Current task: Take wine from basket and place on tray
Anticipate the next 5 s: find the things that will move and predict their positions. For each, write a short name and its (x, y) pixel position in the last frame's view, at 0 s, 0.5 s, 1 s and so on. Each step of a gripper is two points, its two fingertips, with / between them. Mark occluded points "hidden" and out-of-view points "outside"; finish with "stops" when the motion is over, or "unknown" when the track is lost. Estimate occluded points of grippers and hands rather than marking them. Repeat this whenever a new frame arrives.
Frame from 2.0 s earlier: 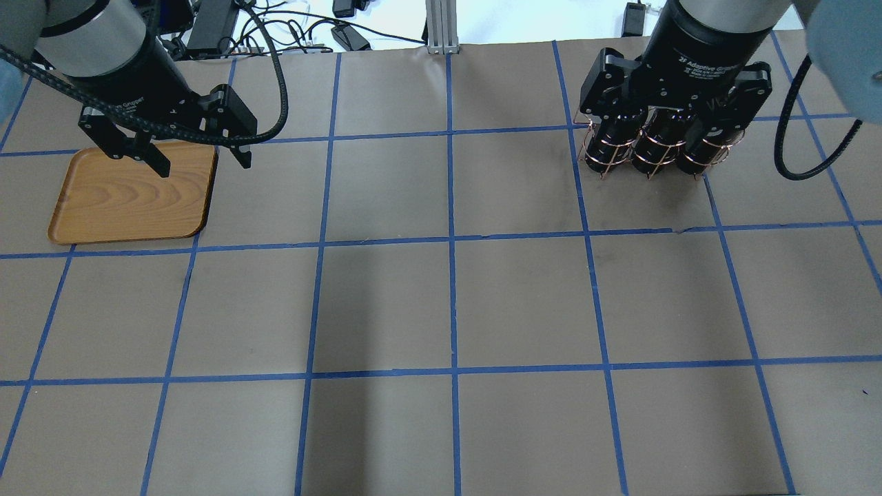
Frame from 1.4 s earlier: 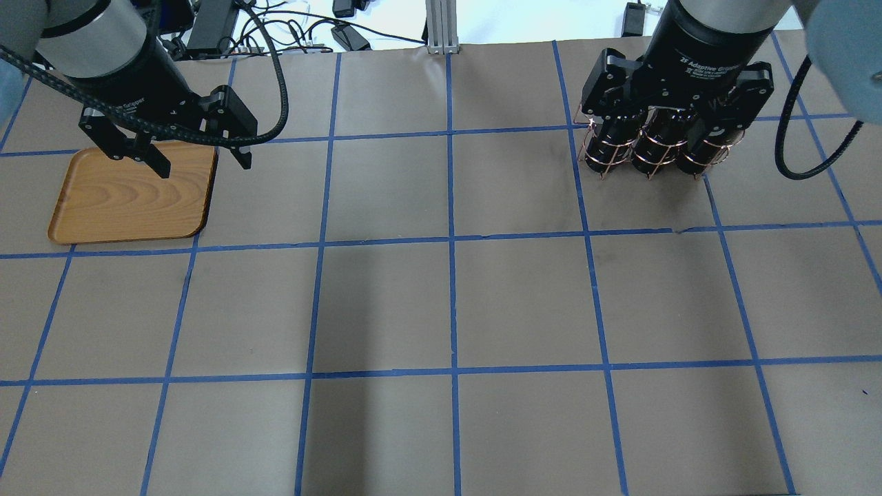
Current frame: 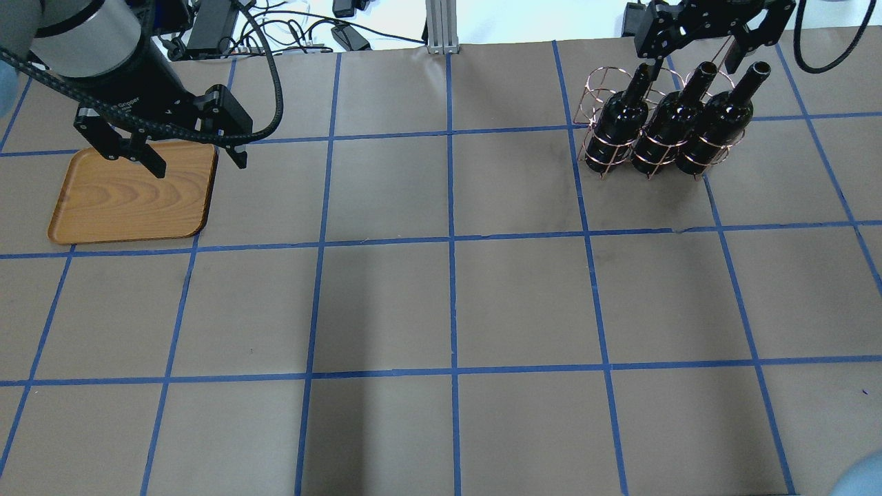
dark wine bottle: (670, 125) (670, 125) (670, 125) (670, 125) (673, 121) (678, 115) (642, 139) (604, 165) (565, 190) (479, 233) (402, 269)
robot's left gripper: (166, 171)/(241, 162) (166, 171)/(241, 163) (167, 172)/(241, 163) (167, 171)/(241, 162) (166, 171)/(241, 162) (167, 171)/(241, 162) (166, 171)/(240, 162) (166, 170)/(240, 161) (160, 157)/(233, 149) (79, 140)/(151, 137) (41, 142)/(112, 143)
robot's right gripper: (658, 77)/(732, 71) (682, 68)/(748, 59) (673, 82)/(730, 76) (673, 90)/(721, 84) (693, 90)/(715, 87) (699, 83)/(720, 80) (721, 54)/(745, 51) (715, 69)/(743, 68) (579, 146)/(604, 148) (455, 209)/(478, 213) (355, 260)/(375, 266)

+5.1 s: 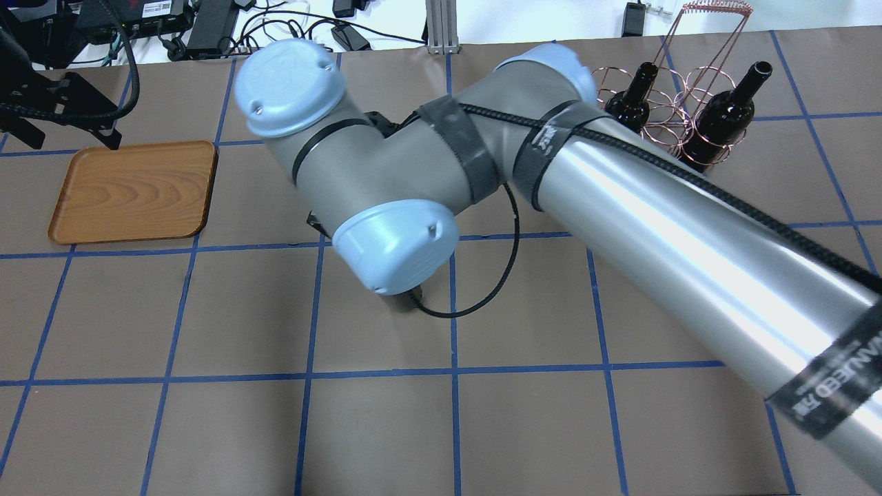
dark wine bottle: (394, 273) (326, 287) (314, 287) stops
robot's left gripper: (41, 142)/(112, 143) (44, 145)/(114, 146) (45, 145)/(115, 147) (44, 144)/(114, 147) (52, 146)/(121, 148) (55, 150)/(123, 152) (103, 153)/(174, 153) (213, 194)/(281, 197) (253, 225)/(317, 232) (265, 244)/(323, 251) (272, 257)/(315, 262)
robot's right gripper: (346, 263)/(366, 269) (292, 275)/(312, 283) (288, 275)/(308, 283) (290, 274)/(309, 282) (277, 262)/(317, 279) (308, 215)/(372, 232) (443, 146)/(518, 152) (587, 139)/(673, 135) (610, 147)/(700, 144) stops

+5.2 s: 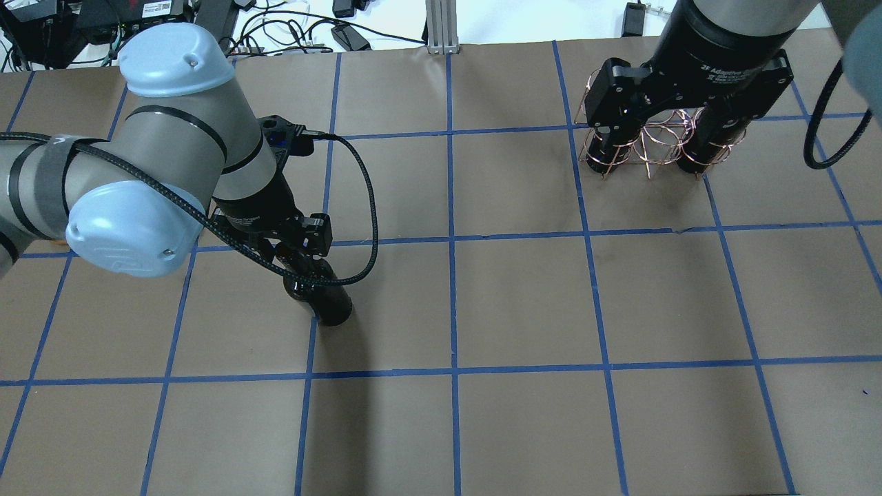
dark wine bottle: (314, 287) (307, 268) (259, 205) (171, 164) (132, 155) (98, 150) (101, 156) (105, 157) stops
robot's left gripper: (273, 259)/(314, 264) (281, 248)/(302, 250) (223, 177)/(245, 180) (120, 124)/(141, 128) (52, 114)/(71, 119) (41, 117)/(60, 122) (45, 122)/(63, 126) (30, 123)/(61, 129) (3, 102)/(61, 109) (67, 103)/(135, 107) (148, 112)/(219, 114)

